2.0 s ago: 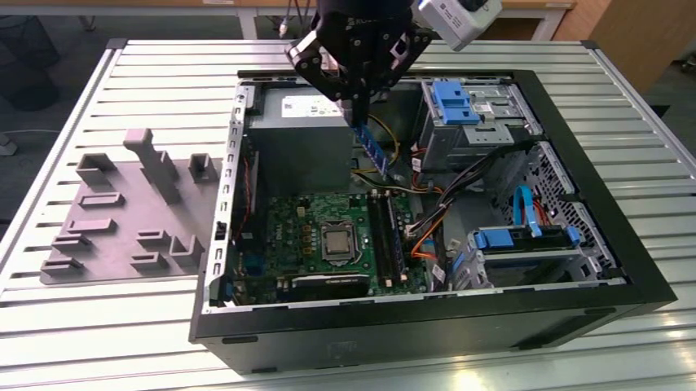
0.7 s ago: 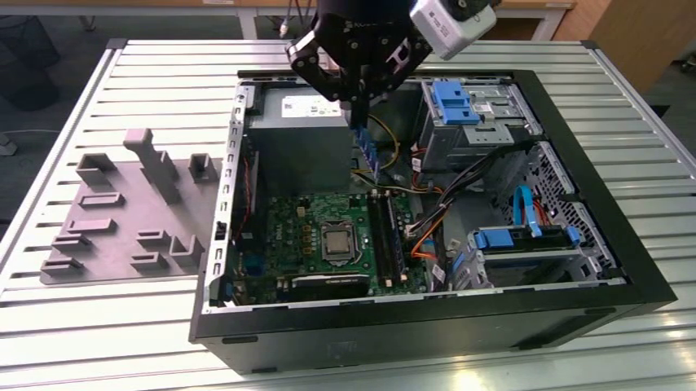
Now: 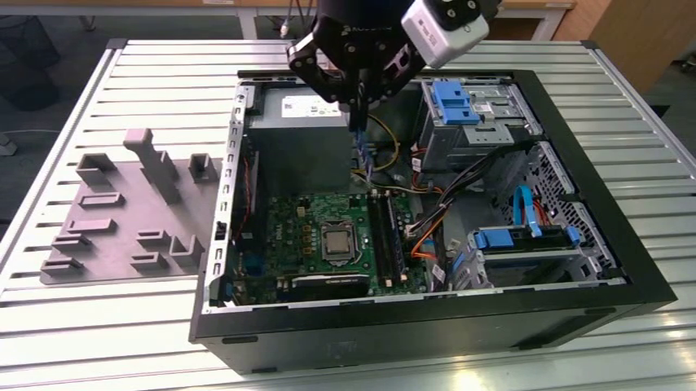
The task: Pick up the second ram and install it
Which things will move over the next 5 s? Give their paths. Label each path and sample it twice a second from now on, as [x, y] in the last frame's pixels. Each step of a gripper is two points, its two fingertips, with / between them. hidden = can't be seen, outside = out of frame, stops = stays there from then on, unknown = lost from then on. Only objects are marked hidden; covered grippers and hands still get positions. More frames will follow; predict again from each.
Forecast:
blue RAM stick: [362, 149] [361, 149] [365, 150] [372, 153] [378, 157] [379, 160] [378, 162] [378, 163] [377, 166] [377, 169] [377, 172]
gripper: [359, 127]/[355, 127] [359, 127]/[355, 128] [365, 128]/[361, 128] [370, 130]/[366, 130] [376, 133]/[372, 133] [375, 139]/[372, 139] [375, 139]/[372, 140] [375, 140]/[372, 140] [375, 143]/[371, 143] [375, 147]/[371, 147] [375, 152]/[371, 152]

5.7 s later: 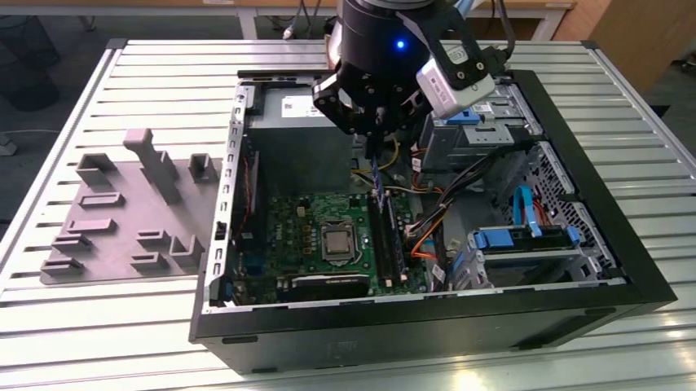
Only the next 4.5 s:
blue RAM stick: [376, 177] [376, 177] [376, 177] [376, 181] [376, 185] [376, 188] [376, 190] stops
gripper: [374, 154]/[371, 154] [374, 154]/[371, 154] [374, 154]/[371, 155] [374, 158]/[371, 159] [375, 163]/[371, 163] [375, 165]/[371, 165] [375, 166]/[371, 166] stops

